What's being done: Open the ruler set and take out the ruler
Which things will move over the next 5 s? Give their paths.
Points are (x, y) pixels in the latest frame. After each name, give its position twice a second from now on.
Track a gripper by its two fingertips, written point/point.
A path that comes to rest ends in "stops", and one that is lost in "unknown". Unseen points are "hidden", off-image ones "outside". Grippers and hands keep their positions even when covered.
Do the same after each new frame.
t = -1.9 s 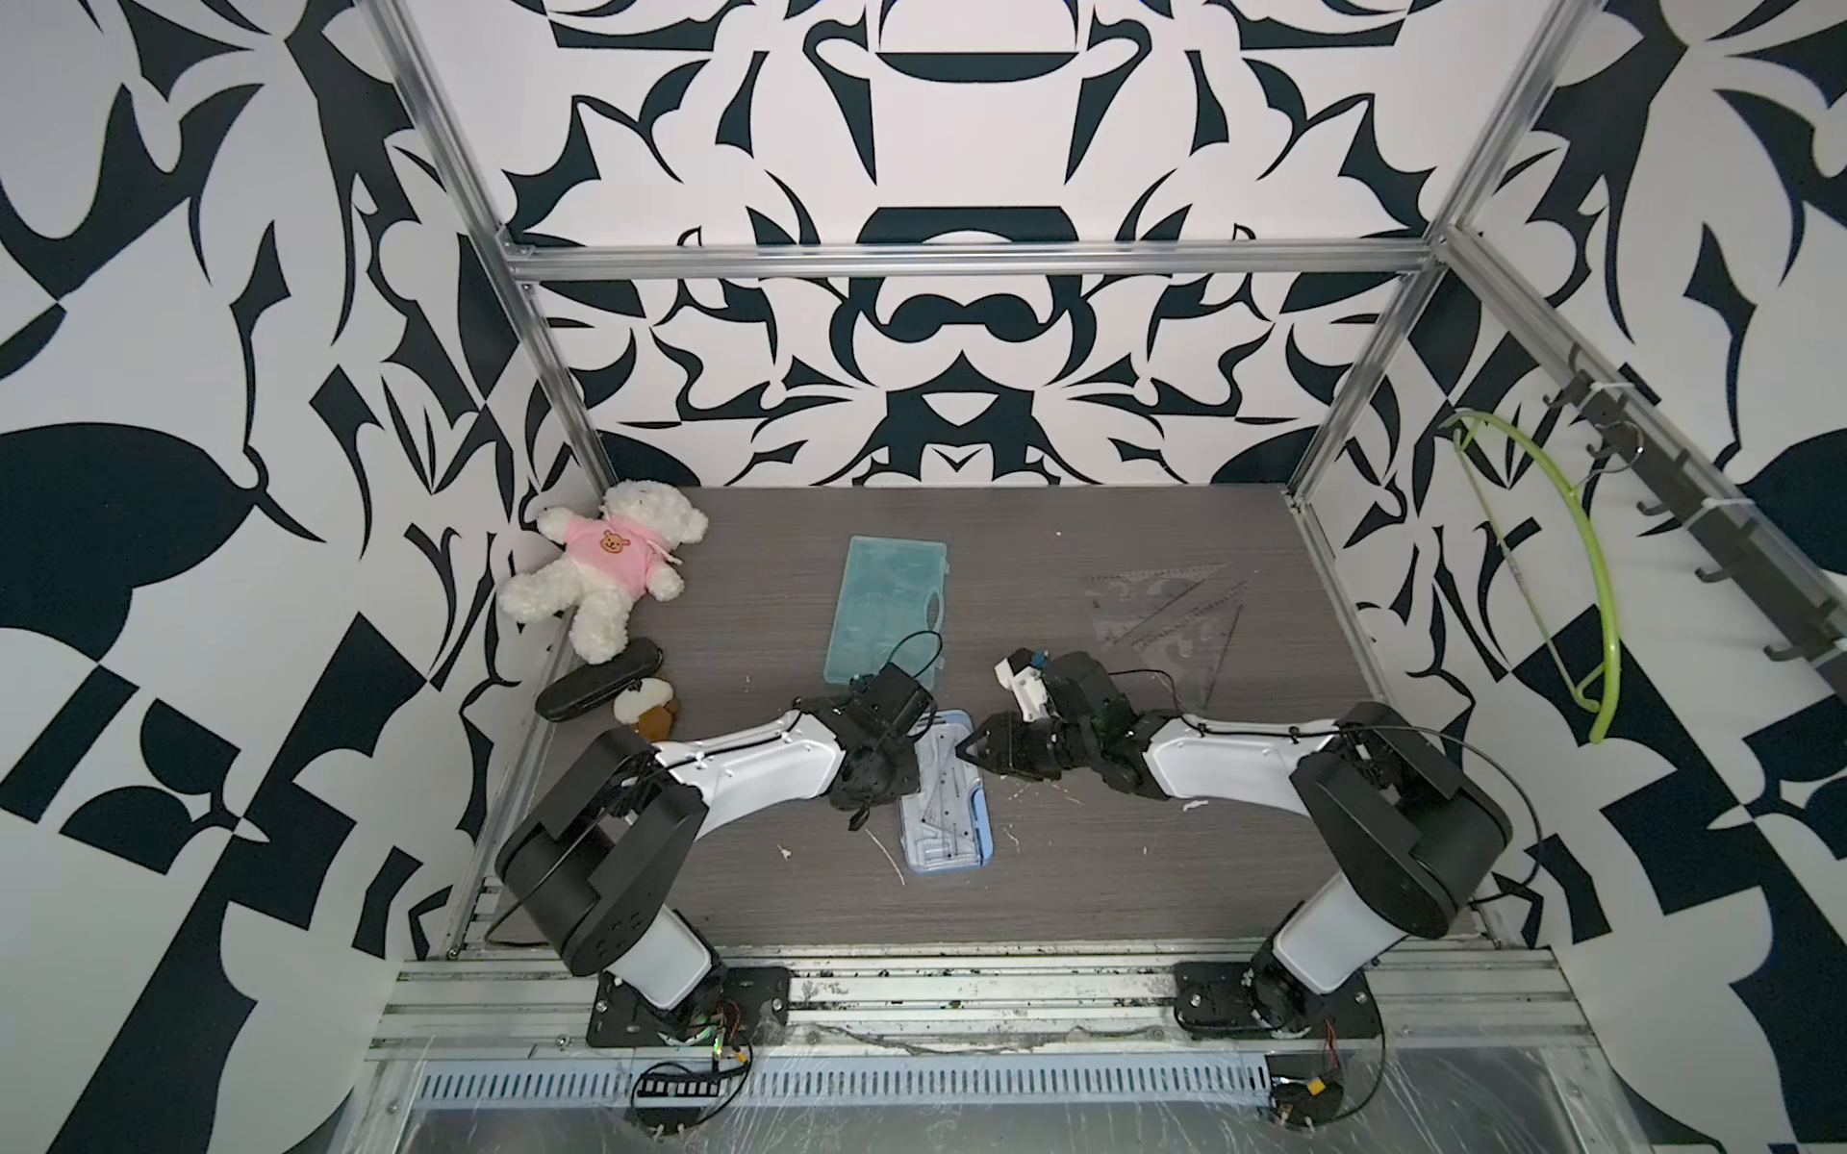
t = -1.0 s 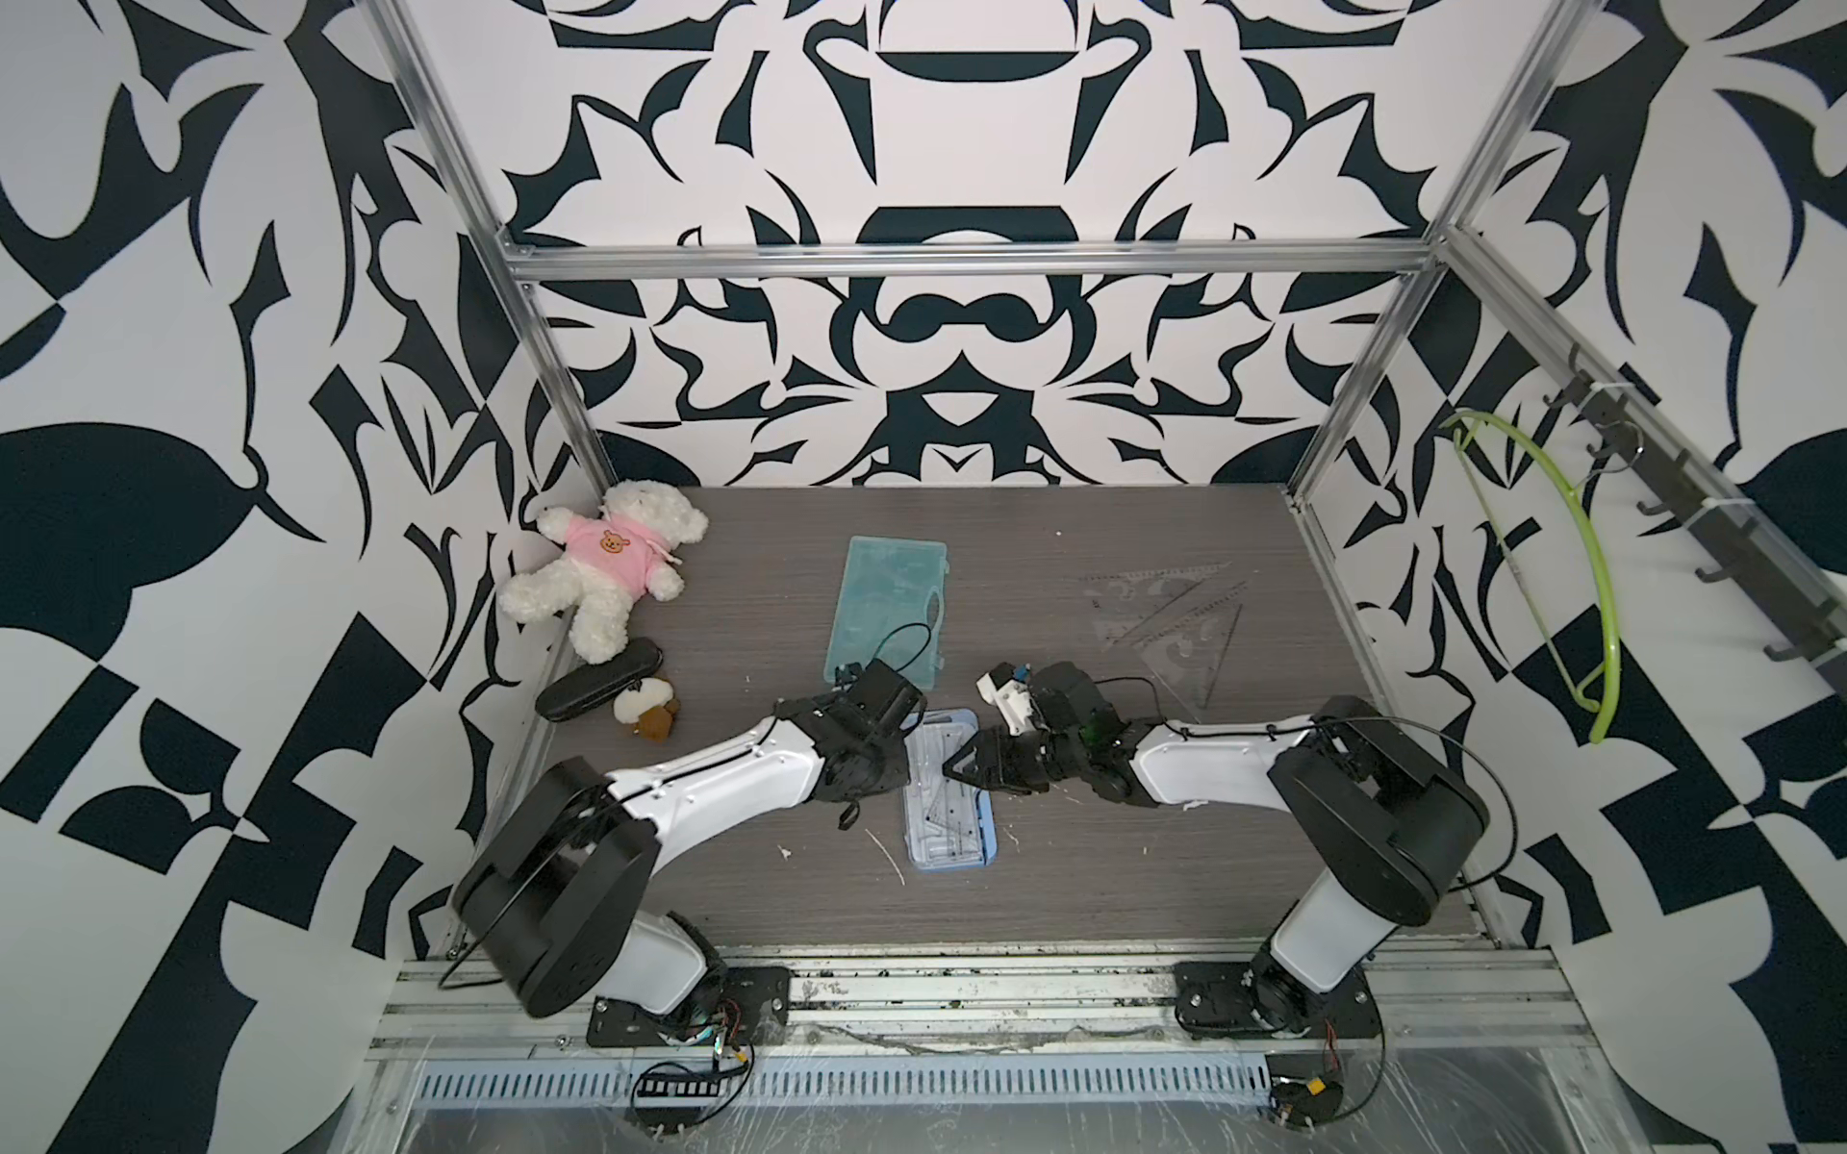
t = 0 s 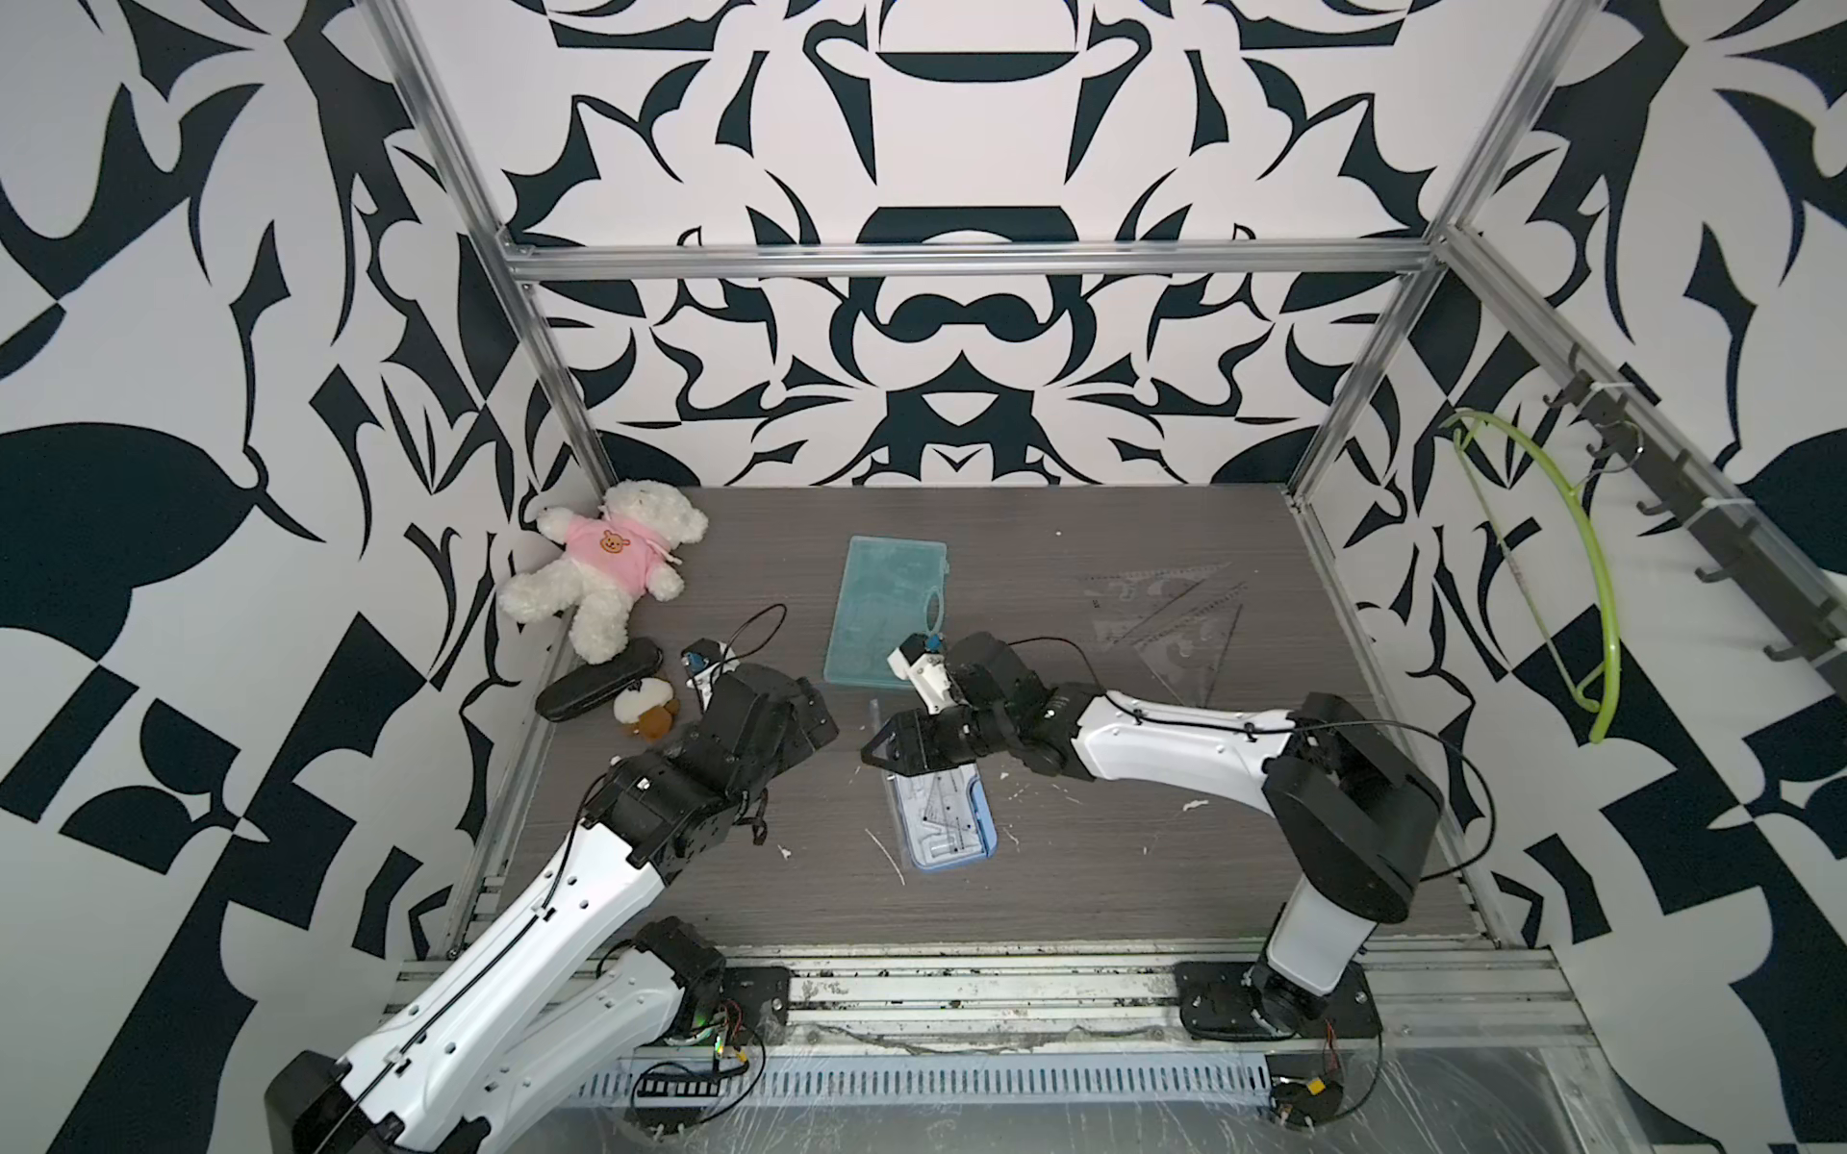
clear plastic case lid: (892, 782) (859, 809) stops
clear straight ruler: (941, 790) (941, 790) (938, 790) (938, 790) (938, 790) (938, 790) (938, 790) (954, 769) (1103, 706) (1183, 708) (1233, 713)
robot's left gripper: (748, 739)/(818, 698) (758, 750)/(831, 715) (814, 806)/(885, 780) (815, 807)/(886, 782) (814, 806)/(885, 782) (813, 805)/(885, 782) (812, 802)/(883, 778) (820, 779)/(891, 756) (927, 722)/(1001, 725) (1048, 729)/(1117, 758) (1050, 729)/(1117, 759)
robot's right gripper: (863, 757)/(882, 755) (874, 758)/(898, 751) (943, 797)/(968, 788) (935, 802)/(961, 792) (929, 810)/(954, 799) (931, 809)/(950, 800) (928, 797)/(946, 789) (946, 754)/(965, 749) (1100, 697)/(1119, 700) (1211, 699)/(1230, 707) (1227, 718)/(1247, 726)

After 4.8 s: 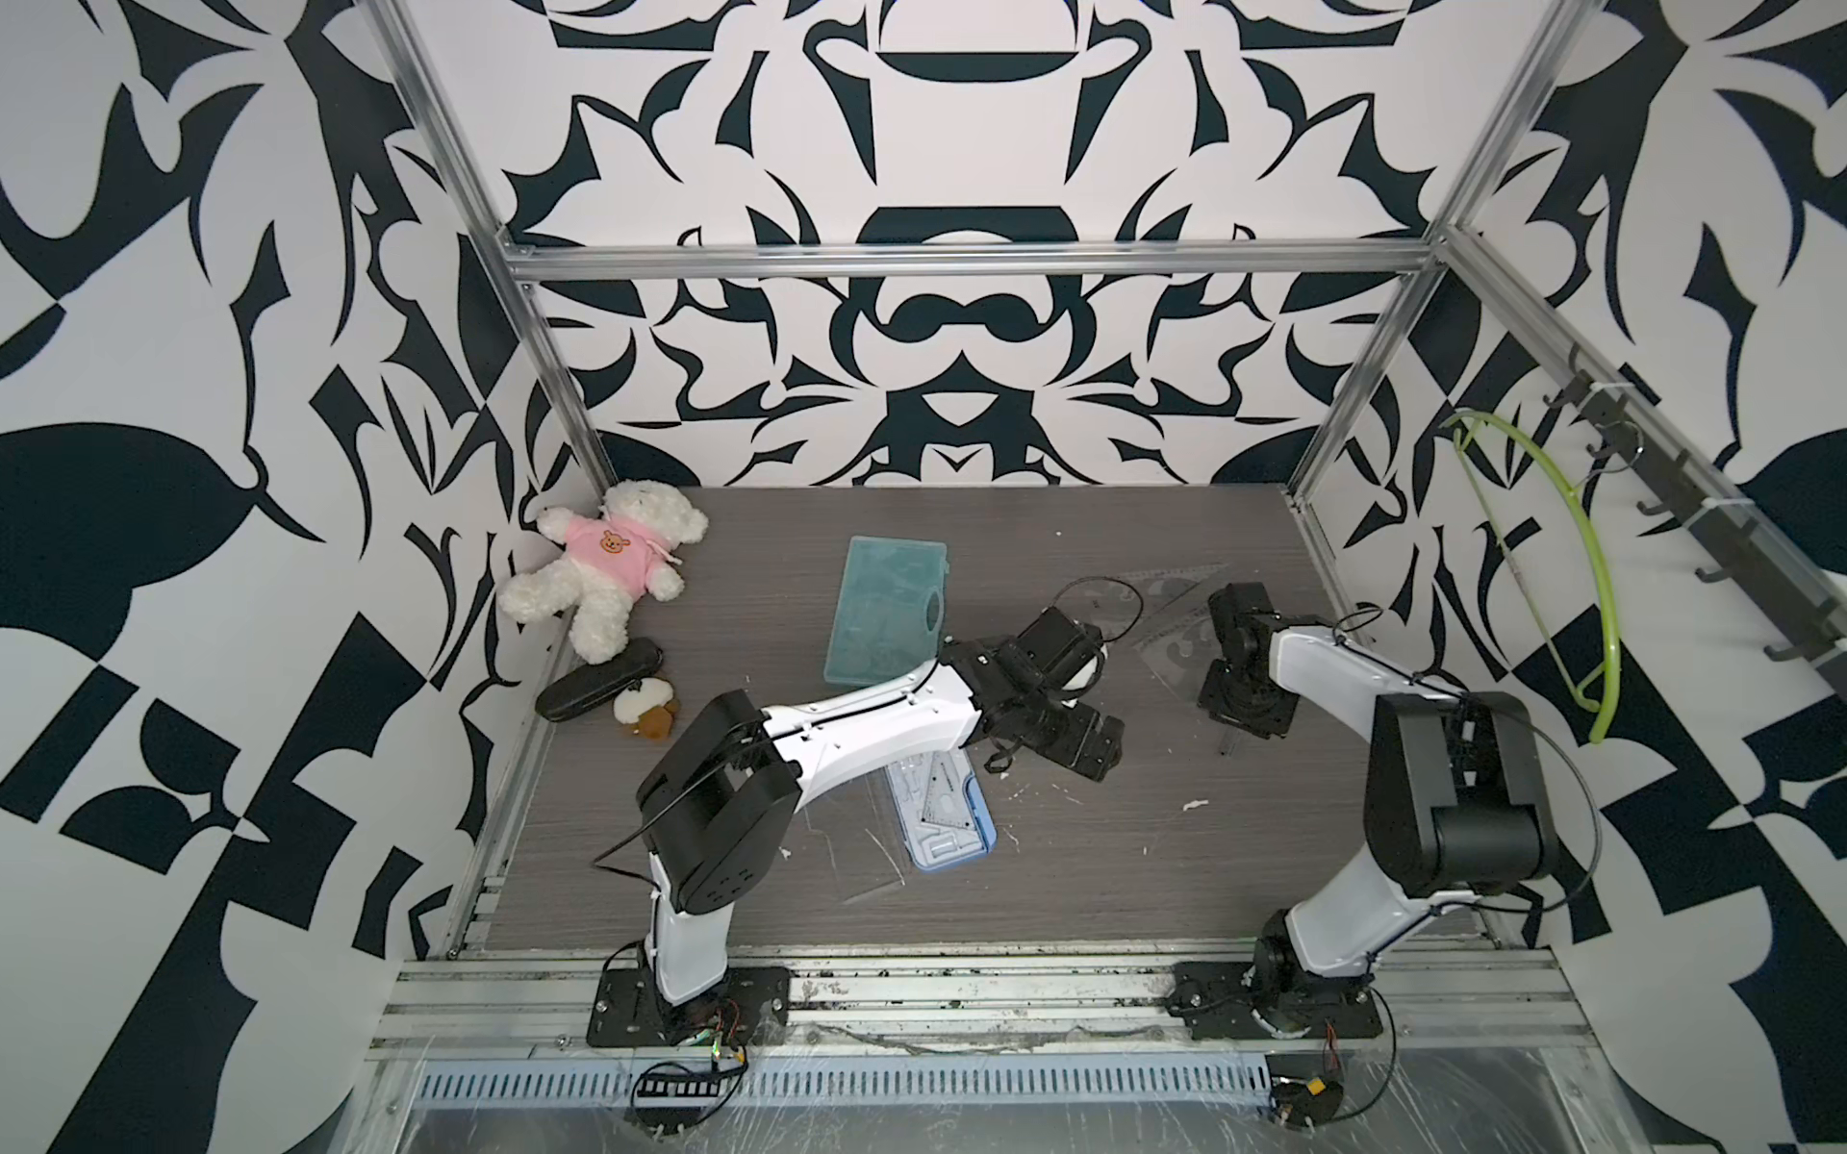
robot's left gripper: (1049, 728)/(1117, 758) (1049, 728)/(1117, 758) (928, 708)/(998, 706) (820, 751)/(887, 723) (821, 785)/(873, 754) (846, 784)/(895, 763) (926, 797)/(982, 775) (959, 808)/(1015, 788) stops
robot's right gripper: (1228, 715)/(1247, 723) (1222, 715)/(1247, 725) (1146, 675)/(1172, 681) (990, 730)/(1014, 723) (933, 785)/(955, 772) (954, 770)/(982, 753) (1053, 713)/(1084, 710) (1075, 712)/(1107, 712) stops

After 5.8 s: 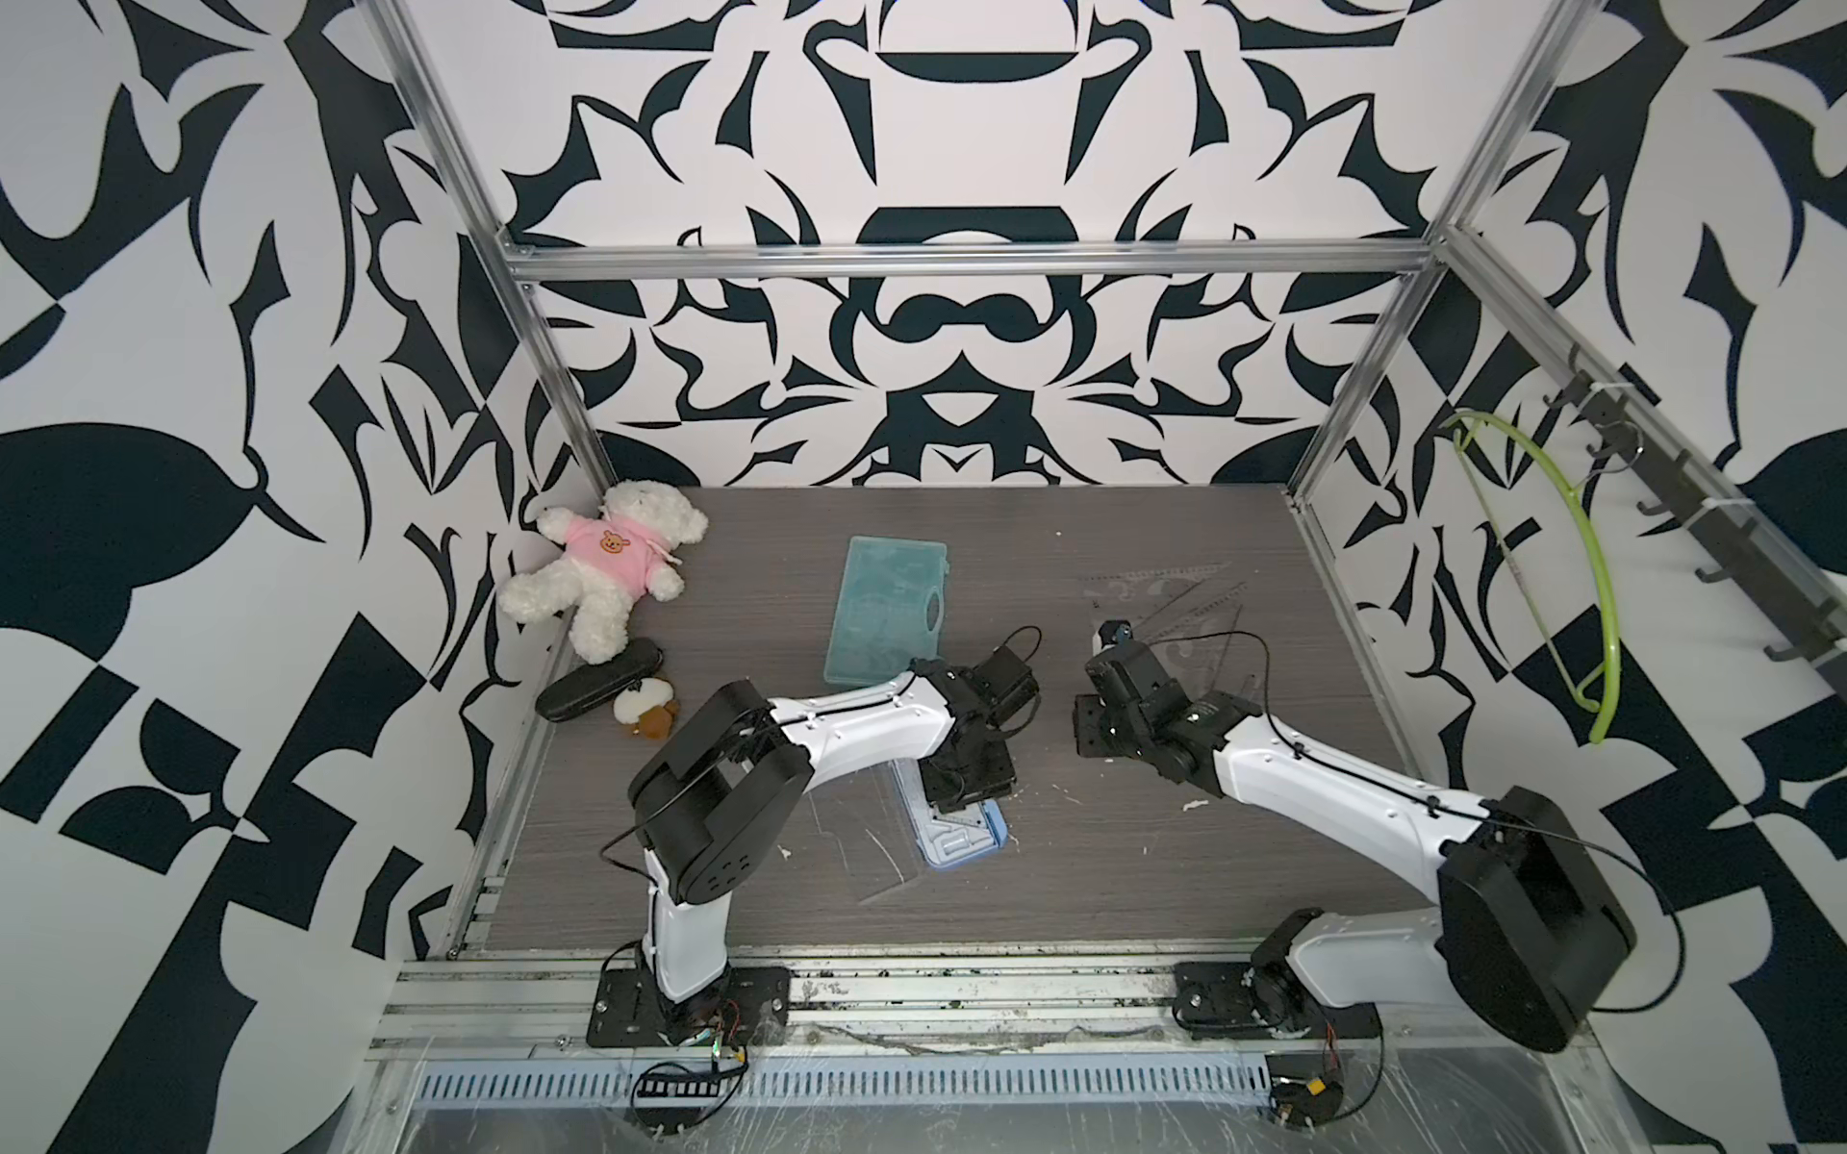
robot's left gripper: (965, 805)/(995, 796) (966, 802)/(994, 794) (966, 799)/(992, 792) (968, 797)/(990, 791) (966, 796)/(987, 790) (966, 795)/(986, 789) (936, 756)/(967, 751) (830, 771)/(862, 757) (850, 778)/(877, 765) stops
robot's right gripper: (1073, 716)/(1102, 716) (1067, 720)/(1096, 720) (1066, 722)/(1094, 721) (1065, 722)/(1094, 722) (1064, 722)/(1092, 722) (1063, 722)/(1092, 722) (1057, 719)/(1085, 719) (947, 772)/(974, 763) (940, 778)/(965, 776) (937, 790)/(962, 790) (927, 789)/(952, 789)

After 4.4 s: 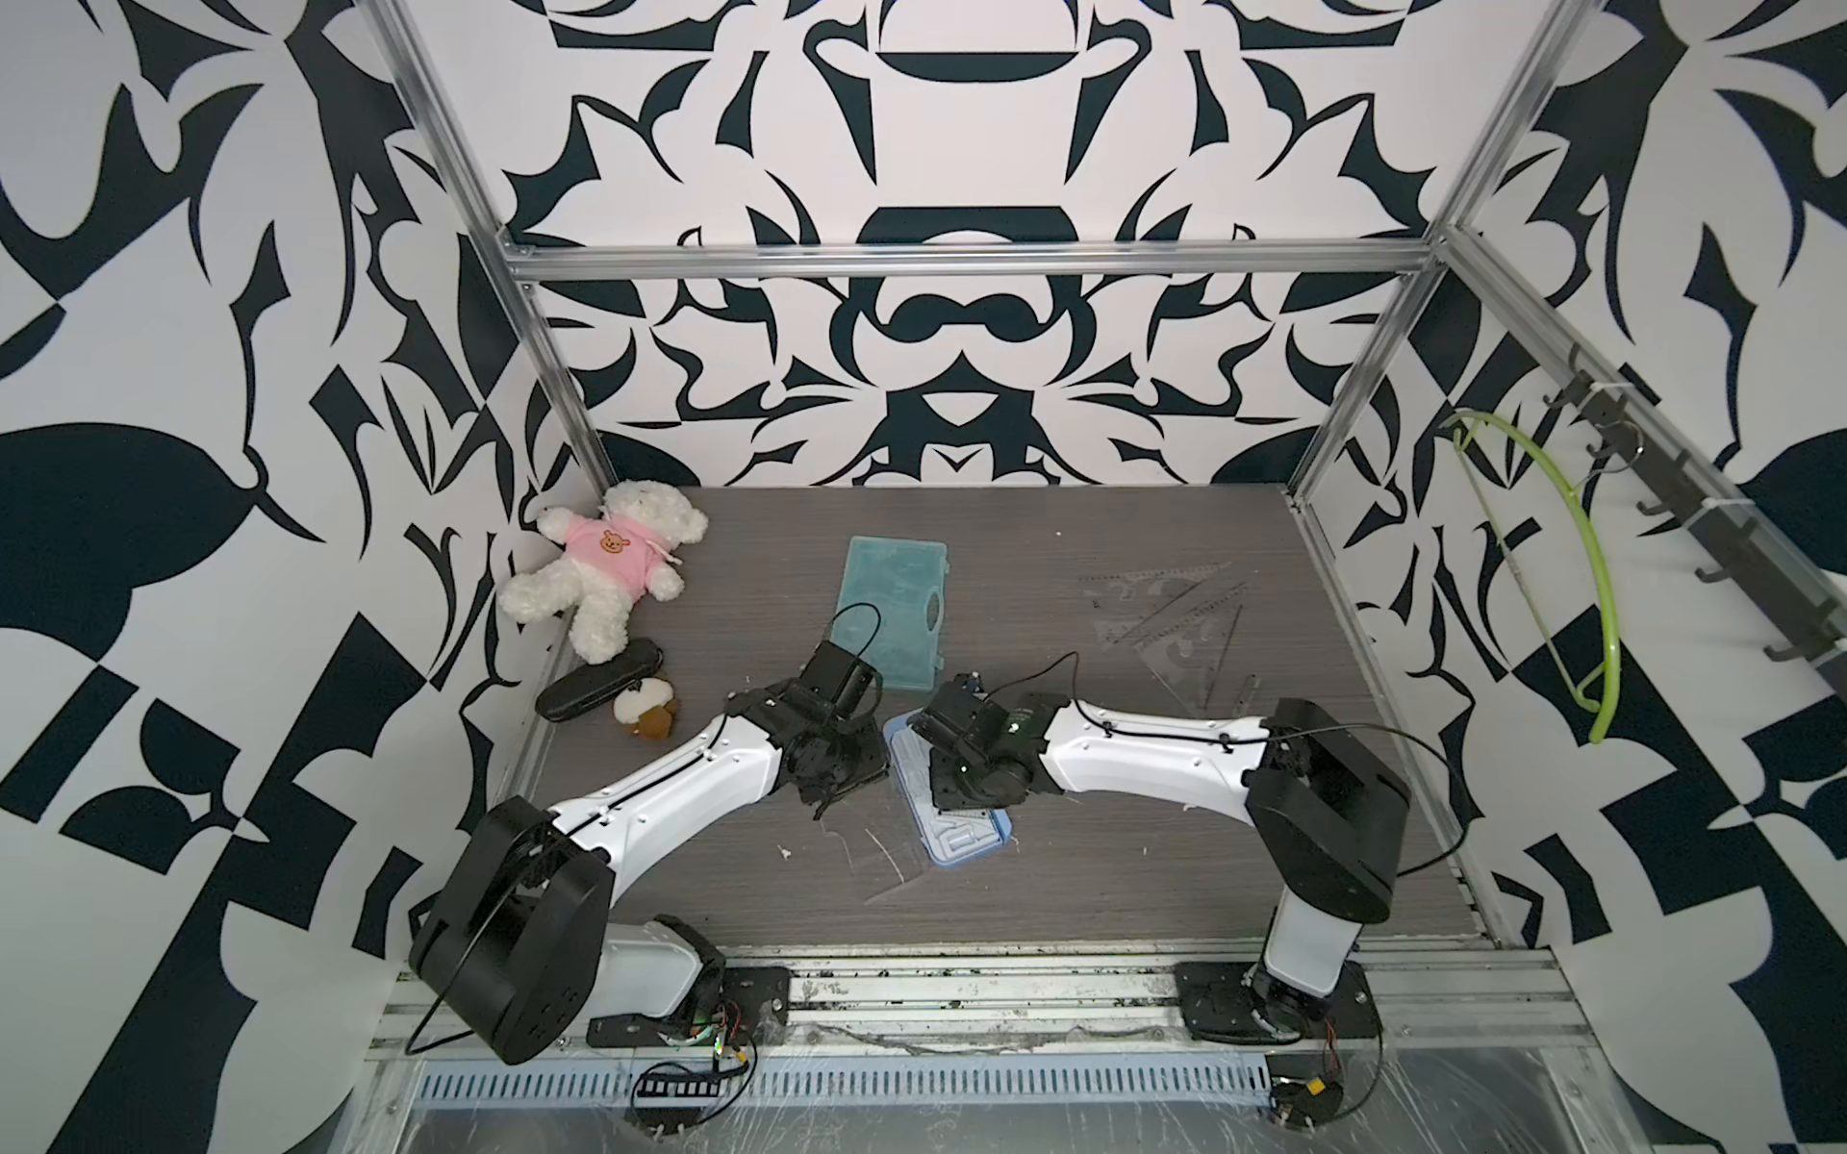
robot's right gripper: (937, 788)/(962, 788) (927, 788)/(952, 789) (926, 799)/(951, 798) (927, 804)/(949, 802) (932, 800)/(945, 798) (937, 794)/(949, 792) (950, 780)/(961, 778) (967, 762)/(992, 754) (965, 789)/(996, 771) (953, 797)/(984, 778) (961, 780)/(991, 763)

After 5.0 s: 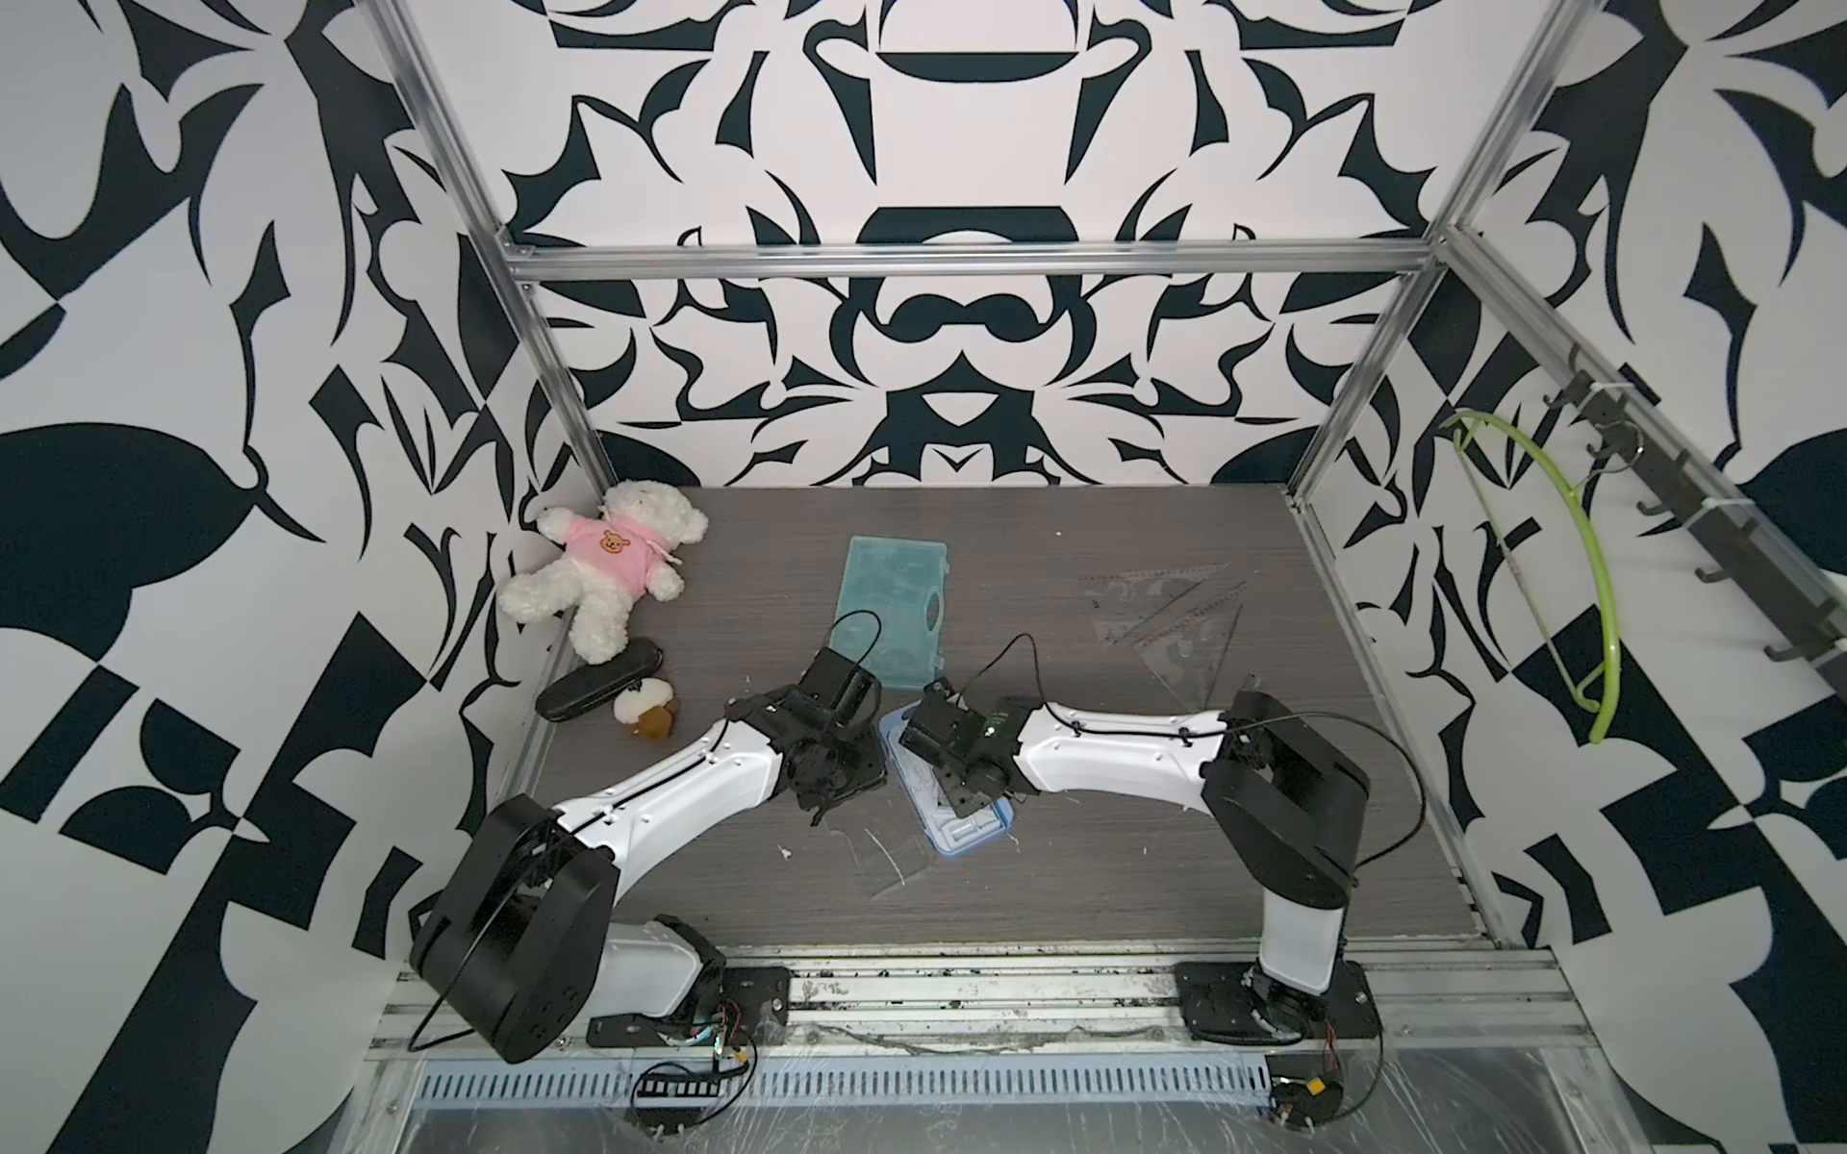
small clear triangle ruler: (955, 788) (964, 779) (982, 772) (1010, 763) (985, 773) (976, 774) (975, 771) (981, 765) (984, 762) (987, 756) (1008, 744)
robot's right gripper: (961, 780)/(991, 763) (973, 757)/(1005, 742) (989, 734)/(1022, 721) (996, 738)/(1029, 728) (958, 762)/(1017, 730) (956, 763)/(1012, 730) (955, 759)/(996, 735) (961, 752)/(987, 737) (964, 745)/(984, 734) (968, 734)/(985, 724) (987, 723)/(1005, 716)

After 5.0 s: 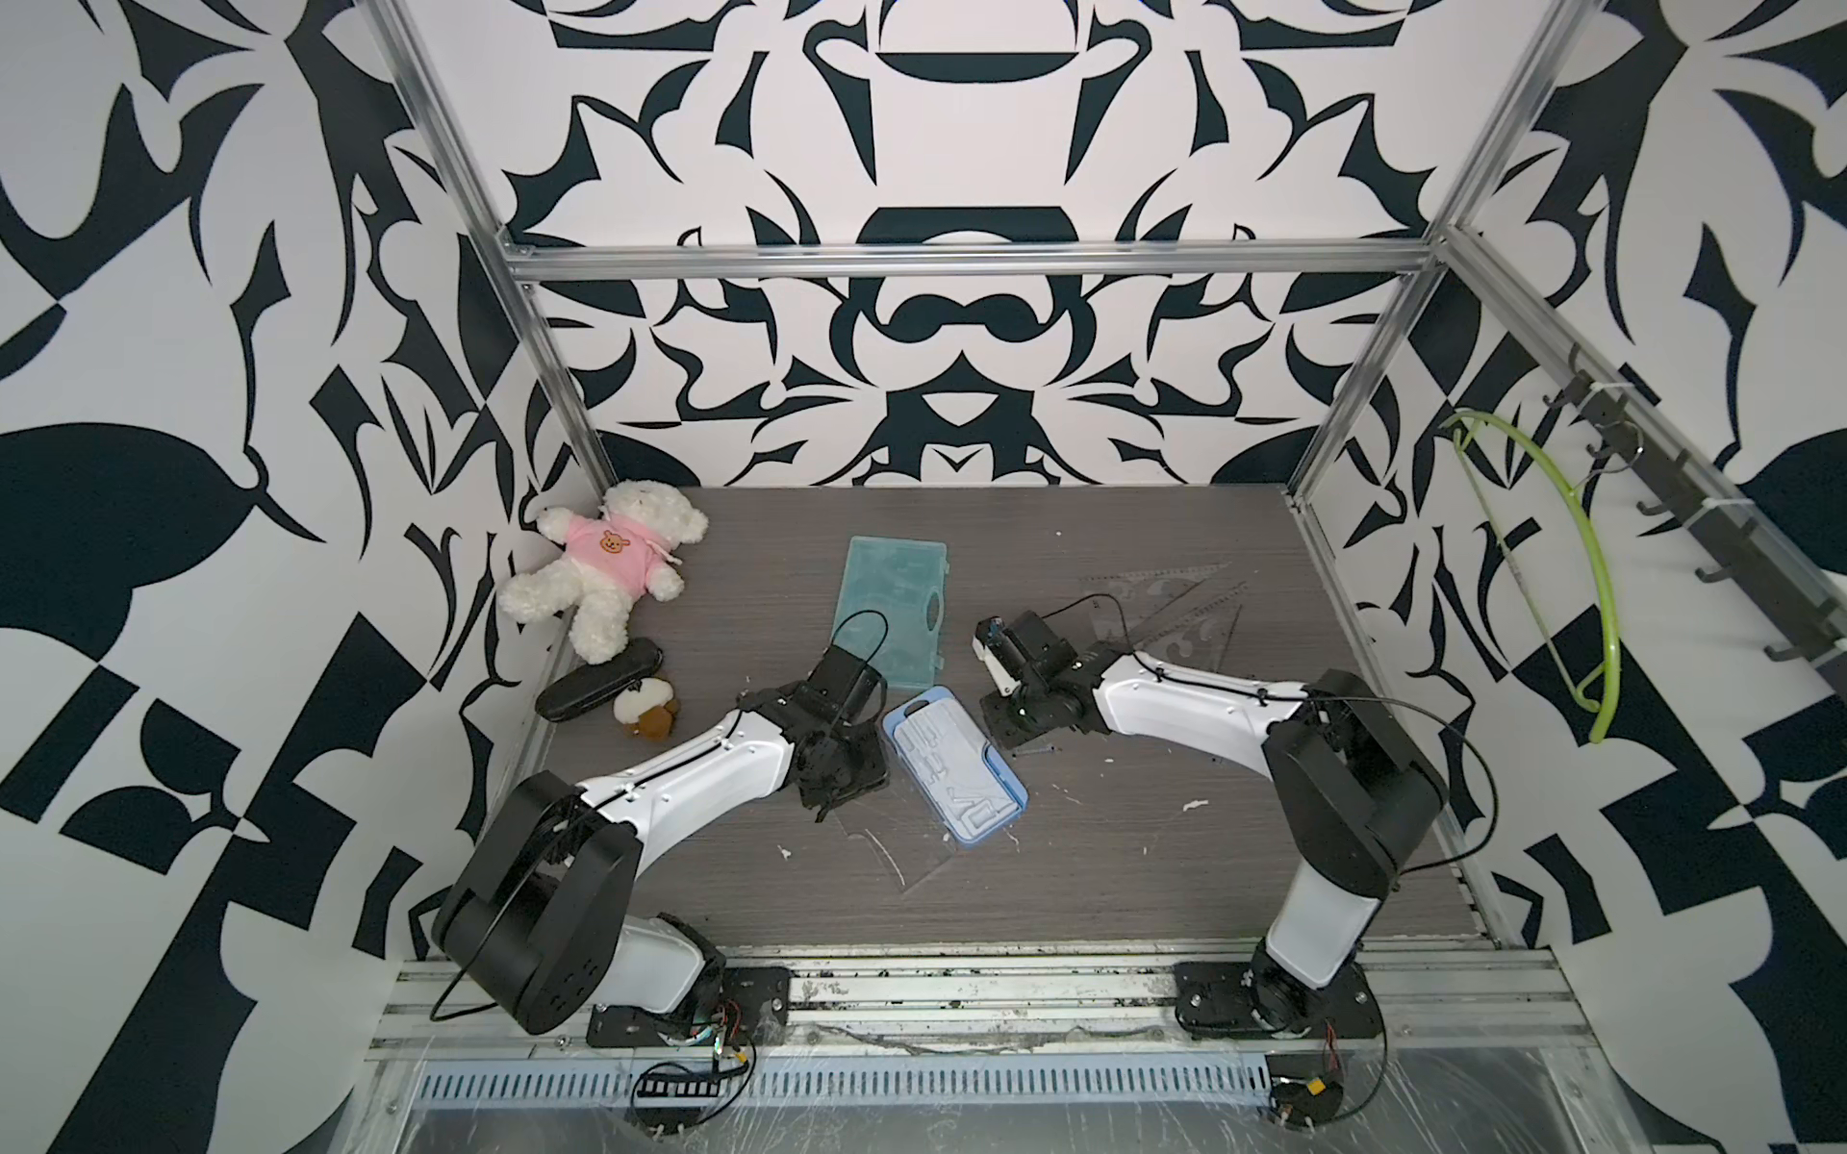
small clear triangle ruler: (1007, 744) (1015, 742) (1042, 737) (1092, 731) (1106, 715) stops
robot's left gripper: (858, 789)/(885, 778) (862, 780)/(889, 769) (865, 755)/(894, 746) (868, 746)/(898, 737) (868, 748)/(898, 739) (870, 747)/(899, 738) (870, 746)/(900, 737) (870, 746)/(900, 737) (869, 746)/(900, 737) (796, 631)/(873, 615) (652, 671)/(728, 652)
robot's right gripper: (986, 723)/(1004, 715) (1000, 729)/(1025, 721) (1020, 717)/(1046, 711) (1093, 724)/(1121, 724) (1108, 719)/(1137, 723) (1097, 705)/(1122, 708) (1109, 707)/(1134, 712) (1139, 722)/(1164, 731) (1136, 716)/(1162, 724) (1124, 618)/(1177, 624) (1211, 653)/(1268, 661)

